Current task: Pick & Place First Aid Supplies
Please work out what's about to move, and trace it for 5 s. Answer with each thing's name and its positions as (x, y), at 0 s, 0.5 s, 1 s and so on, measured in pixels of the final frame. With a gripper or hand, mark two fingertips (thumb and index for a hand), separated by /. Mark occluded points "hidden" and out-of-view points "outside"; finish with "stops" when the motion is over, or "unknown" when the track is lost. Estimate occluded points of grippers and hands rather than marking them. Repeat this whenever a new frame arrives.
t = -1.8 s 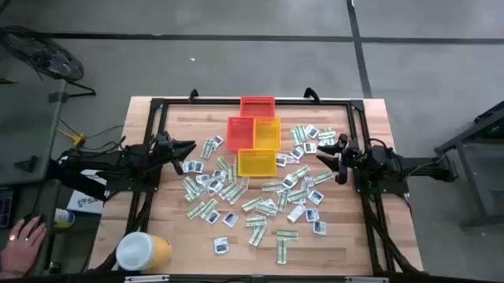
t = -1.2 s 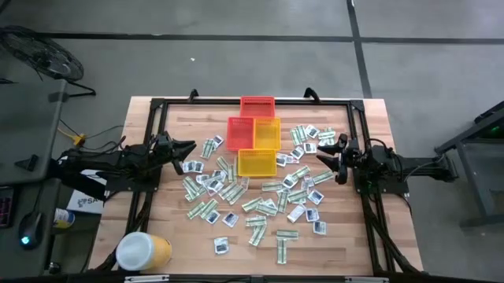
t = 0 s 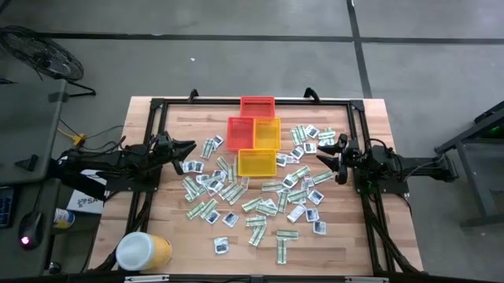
robot's right gripper: (317, 156)/(317, 149) (317, 156)/(317, 149) (317, 156)/(317, 149) (317, 156)/(317, 149) (317, 156)/(317, 150) (319, 159)/(321, 154) (315, 179)/(319, 178) (323, 204)/(326, 198) (322, 213)/(320, 204) (322, 207)/(318, 199) (322, 205)/(318, 197)

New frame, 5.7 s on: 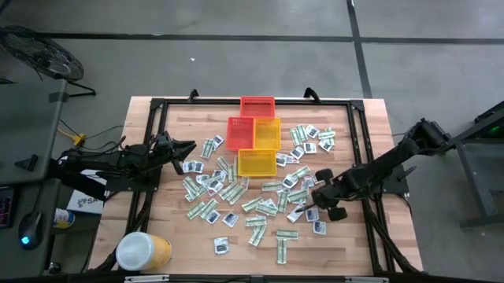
small square blue-white packet: hidden hidden hidden hidden (265, 101) hidden (263, 112) stops
human hand: outside outside outside outside (283, 275)/(290, 271) (265, 254)/(278, 253) (267, 252)/(276, 250) (269, 265)/(278, 263) (272, 281)/(280, 278) outside outside
robot's right gripper: (320, 198)/(320, 197) (309, 183)/(309, 183) (297, 149)/(297, 149) (278, 123)/(278, 123) (266, 107)/(266, 107) (259, 108)/(259, 108) (261, 107)/(265, 105) (265, 118)/(268, 113) (280, 135)/(282, 129) (308, 169)/(309, 163) (319, 197)/(322, 192)

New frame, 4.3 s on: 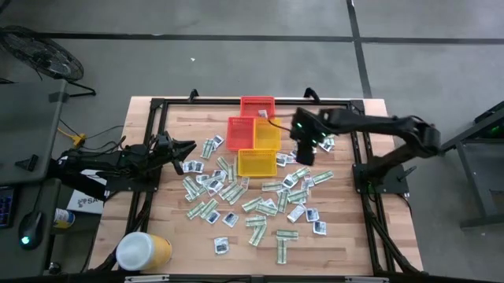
small square blue-white packet: (312, 215) (312, 215) (312, 215) (312, 215) (312, 215) (312, 215) (311, 216) (311, 216) hidden hidden (278, 158)
robot's right gripper: (298, 154)/(299, 148) (318, 190)/(320, 185) (319, 202)/(321, 198) (317, 204)/(321, 199) (314, 206)/(318, 203) (314, 211)/(318, 207) (313, 214)/(316, 210) (313, 214)/(314, 212) (312, 212)/(312, 212) (304, 202)/(304, 202) (282, 154)/(282, 154)

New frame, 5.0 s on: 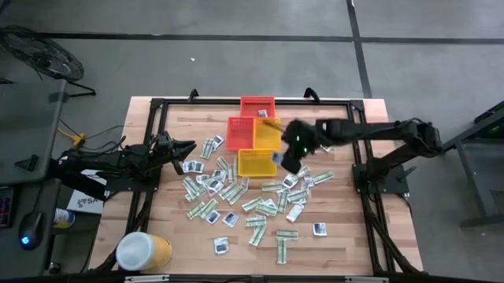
small square blue-white packet: (278, 158) (278, 117) (265, 103) (265, 102) (269, 113) hidden hidden (269, 113) stops
human hand: outside outside (324, 279)/(317, 270) (315, 276)/(311, 267) (313, 280)/(309, 272) outside outside outside outside outside outside
robot's right gripper: (282, 154)/(282, 154) (282, 115)/(282, 115) (270, 103)/(270, 103) (269, 103)/(269, 103) (265, 106)/(268, 107) (253, 127)/(256, 125) (273, 171)/(274, 168) (299, 206)/(300, 202) (321, 220)/(320, 215) (322, 227)/(320, 222) (319, 229)/(318, 223)

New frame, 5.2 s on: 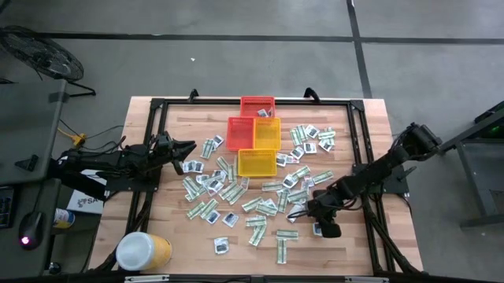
small square blue-white packet: (320, 229) (320, 229) (320, 229) (315, 221) (293, 188) (278, 161) (270, 141) (264, 124) (258, 106) (255, 109) (254, 112)
human hand: outside outside outside outside outside outside outside outside (298, 268)/(298, 259) (300, 269)/(298, 260) (296, 277)/(298, 271)
robot's right gripper: (319, 228)/(317, 223) (319, 227)/(318, 222) (319, 222)/(319, 221) (315, 218)/(315, 218) (298, 200)/(298, 200) (277, 161)/(277, 161) (277, 112)/(277, 112) (267, 99)/(267, 99) (259, 99)/(259, 99) (259, 102)/(262, 101) (253, 107)/(257, 105)

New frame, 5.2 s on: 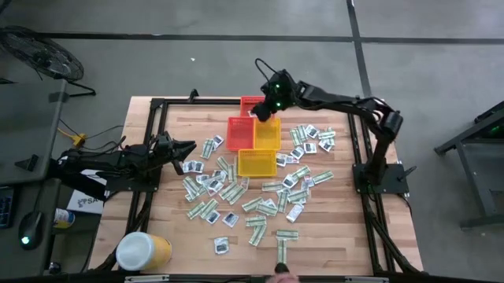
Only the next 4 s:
robot's right gripper: (251, 112)/(255, 109) (259, 143)/(260, 137) (286, 176)/(286, 169) (300, 168)/(303, 164) (304, 154)/(308, 151) (310, 152)/(311, 146) stops

